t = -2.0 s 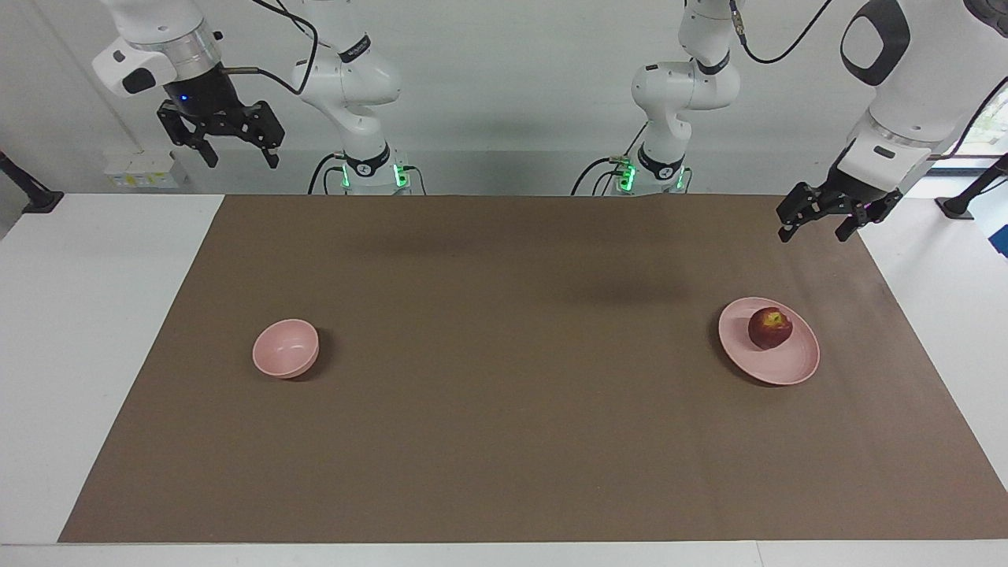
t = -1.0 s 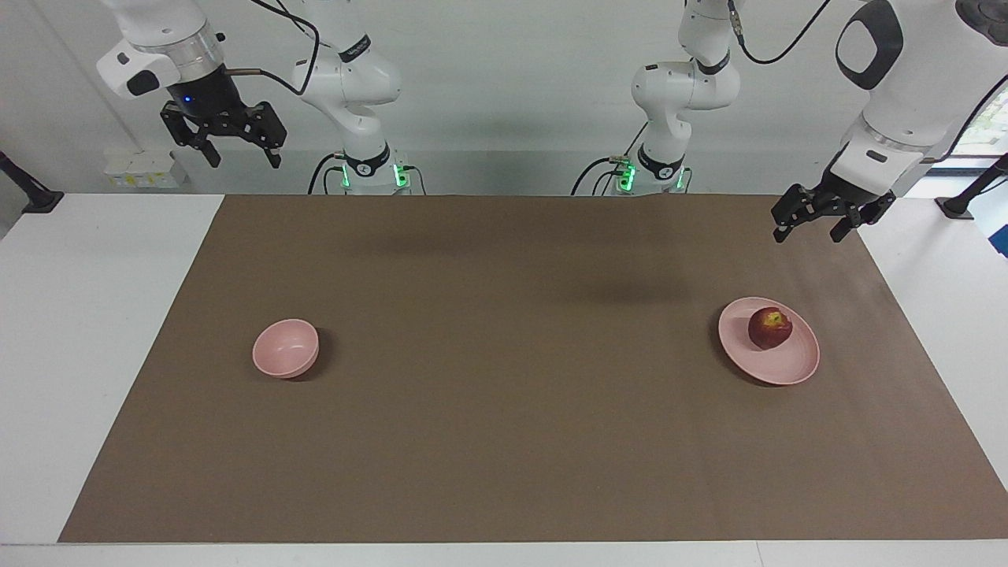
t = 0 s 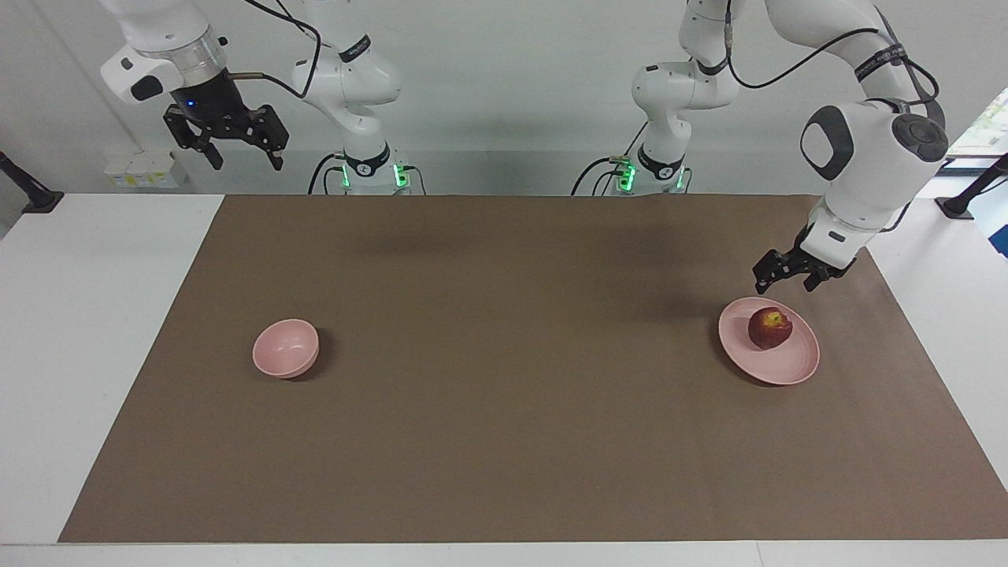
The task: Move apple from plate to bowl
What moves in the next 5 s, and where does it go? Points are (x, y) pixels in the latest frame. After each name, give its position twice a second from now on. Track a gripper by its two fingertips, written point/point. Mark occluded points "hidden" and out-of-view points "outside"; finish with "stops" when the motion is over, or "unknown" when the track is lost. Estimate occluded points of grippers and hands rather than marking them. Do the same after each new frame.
red apple: (770, 328) (770, 328) (770, 328) (769, 328) (772, 328) (782, 316) (793, 307) (799, 296) (793, 288) (761, 275) (707, 258)
robot's left gripper: (761, 292)/(807, 289) (760, 318)/(802, 315) (747, 331)/(787, 325) (743, 333)/(784, 330) (752, 334)/(784, 333) (759, 321)/(792, 320) (774, 311)/(810, 311) (774, 298)/(815, 300) (768, 291)/(809, 293) (738, 277)/(774, 278) (687, 263)/(711, 257)
robot's right gripper: (221, 165)/(277, 166) (221, 165)/(277, 166) (221, 165)/(277, 166) (221, 165)/(277, 166) (221, 165)/(277, 166) (221, 165)/(277, 166) (216, 164)/(274, 164) (241, 190)/(297, 178) (314, 231)/(359, 215) (356, 237)/(395, 219) (392, 226)/(423, 205)

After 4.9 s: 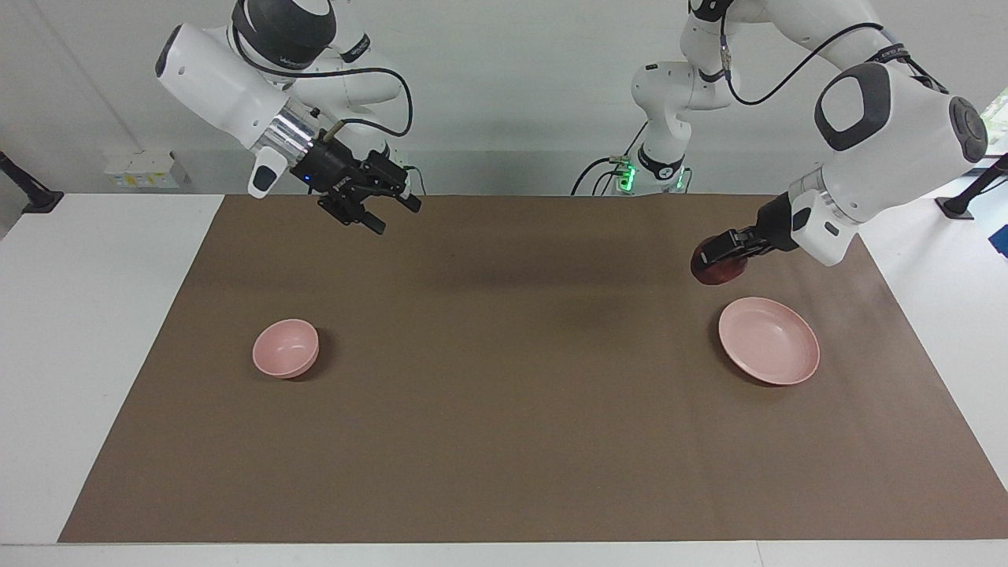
red apple: (718, 260) (667, 249) (619, 229) (575, 214) (550, 202) (511, 192) (493, 188) (519, 196) (489, 184) (469, 172) (461, 168)
robot's left gripper: (697, 265)/(723, 261) (650, 256)/(667, 245) (605, 238)/(617, 222) (554, 222)/(567, 203) (545, 219)/(553, 189) (494, 209)/(500, 174) (480, 208)/(484, 170) (512, 218)/(515, 177) (480, 204)/(484, 164) (456, 190)/(462, 150) (449, 184)/(455, 145)
robot's right gripper: (386, 229)/(419, 209) (420, 207)/(441, 188) (450, 185)/(468, 168) (470, 175)/(488, 162) (465, 175)/(485, 153) (465, 177)/(485, 147) (467, 177)/(487, 146) (462, 183)/(481, 152) stops

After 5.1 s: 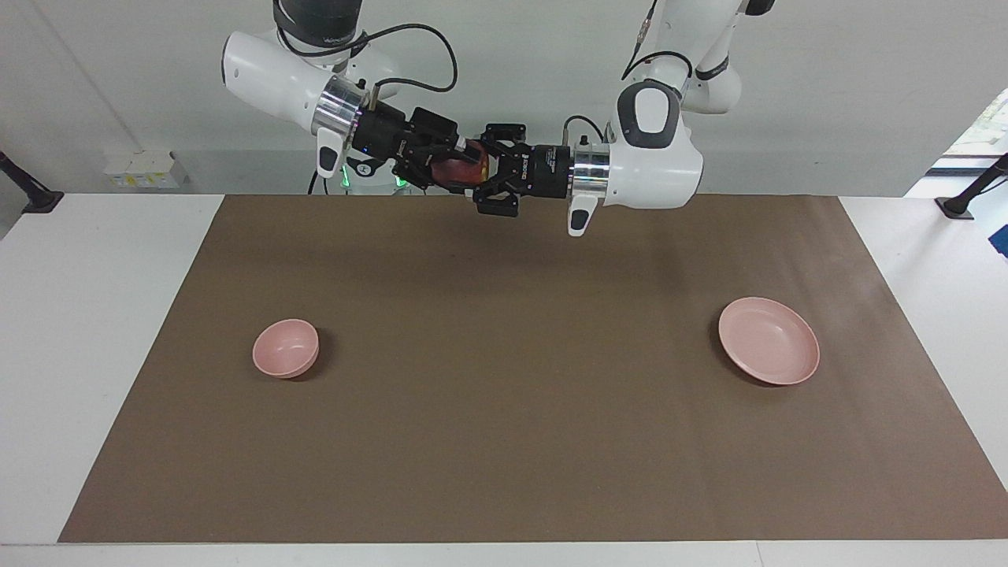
red apple: (460, 167) (463, 165) (432, 187) (372, 234) (317, 286) (286, 326) (277, 340) (279, 342) stops
robot's left gripper: (449, 184)/(455, 145) (451, 189)/(459, 142) (487, 218)/(495, 176) (538, 216)/(550, 182) (568, 215)/(586, 189) (632, 228)/(656, 211) (678, 236)/(713, 225) (728, 240)/(770, 235) (782, 232)/(833, 230) (773, 221)/(828, 222) (774, 196)/(828, 197)
robot's right gripper: (462, 187)/(480, 159) (467, 185)/(483, 163) (435, 205)/(454, 187) (360, 248)/(393, 241) (298, 302)/(340, 299) (255, 343)/(300, 338) (254, 352)/(298, 346) (257, 352)/(300, 347) (261, 350)/(303, 345) (257, 350)/(305, 343) (252, 342)/(302, 337)

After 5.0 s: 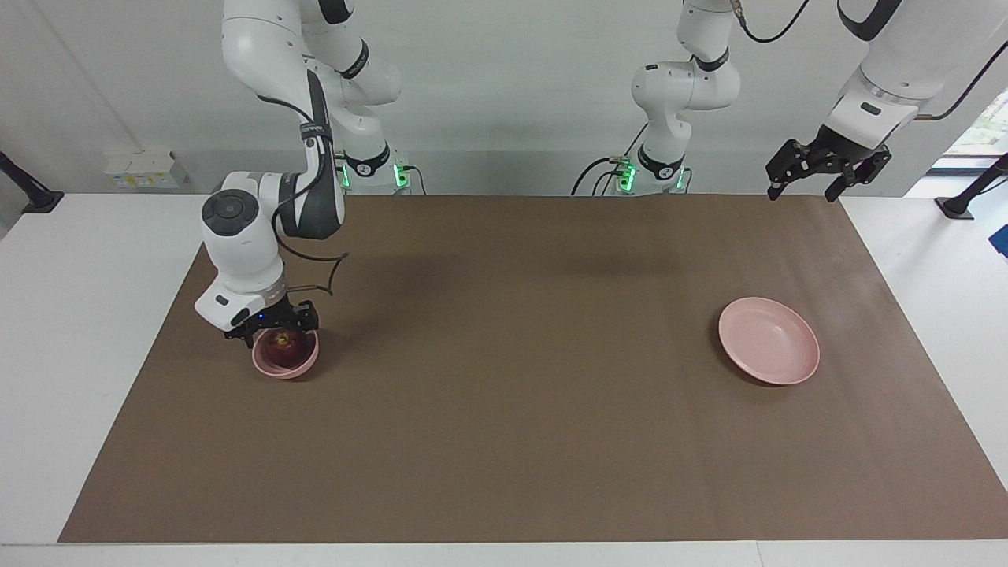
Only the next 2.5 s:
robot's right gripper: (252, 343)/(302, 338) (241, 289)/(295, 289) (240, 238)/(294, 240) (247, 211)/(303, 214) (225, 162)/(283, 166) (224, 166)/(281, 167)

